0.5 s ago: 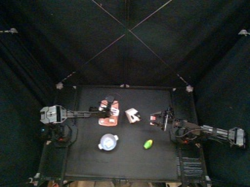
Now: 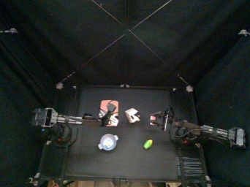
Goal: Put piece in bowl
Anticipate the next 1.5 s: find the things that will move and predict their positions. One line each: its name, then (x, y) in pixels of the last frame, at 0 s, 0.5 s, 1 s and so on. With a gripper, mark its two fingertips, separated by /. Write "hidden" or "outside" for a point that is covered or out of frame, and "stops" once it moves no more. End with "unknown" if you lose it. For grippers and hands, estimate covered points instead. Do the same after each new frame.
small white food piece: (111, 123) (108, 140) (106, 146) (107, 146)
left gripper: (109, 124)/(113, 123) (107, 141)/(110, 139) (105, 148)/(109, 145) (105, 149)/(111, 145)

